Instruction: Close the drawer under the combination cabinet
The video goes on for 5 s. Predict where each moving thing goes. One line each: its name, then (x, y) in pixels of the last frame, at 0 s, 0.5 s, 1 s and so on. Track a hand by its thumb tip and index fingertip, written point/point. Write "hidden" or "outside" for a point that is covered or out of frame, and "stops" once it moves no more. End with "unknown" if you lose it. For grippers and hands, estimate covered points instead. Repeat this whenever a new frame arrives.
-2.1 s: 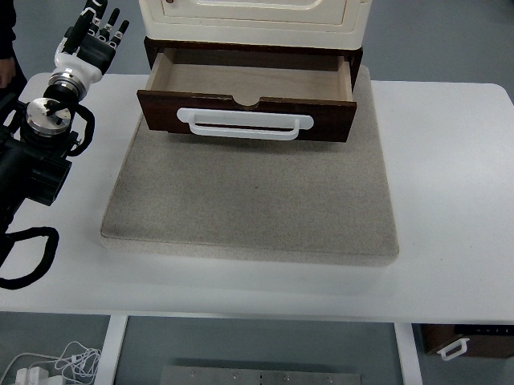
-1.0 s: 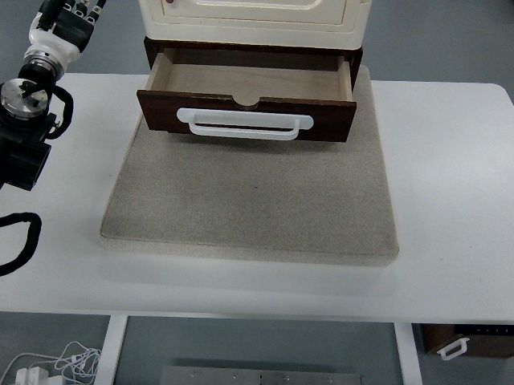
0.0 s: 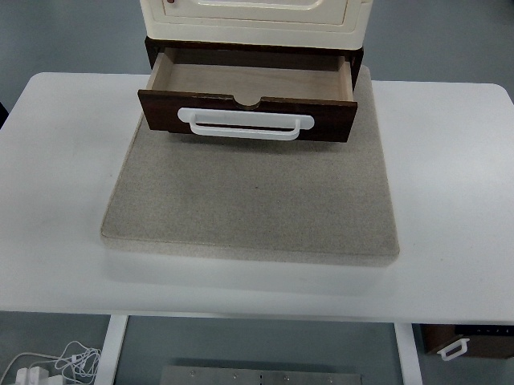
black and white robot hand: outside outside outside outside (308, 136)/(358, 63) (274, 219)/(332, 158) (238, 235)/(290, 186) (215, 217)/(265, 173) (219, 206)/(267, 162) (224, 195)/(269, 152) (227, 180)/(268, 135)

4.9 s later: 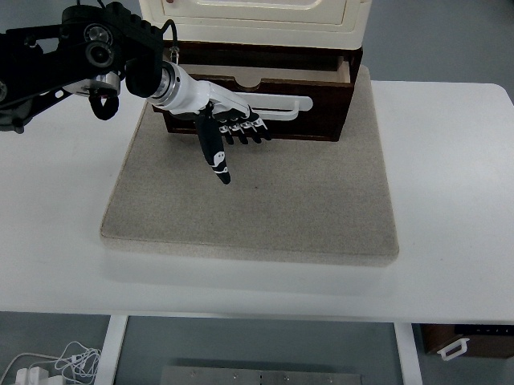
dark wooden drawer with white handle: (250, 89) (250, 84) (251, 80) (252, 76) stops
black and white robot hand: (227, 183)/(270, 139) (224, 169)/(262, 121) (222, 153)/(254, 102) (217, 142)/(248, 92) (221, 137)/(254, 89) (246, 139)/(290, 88) (305, 38)/(344, 20) outside outside outside outside

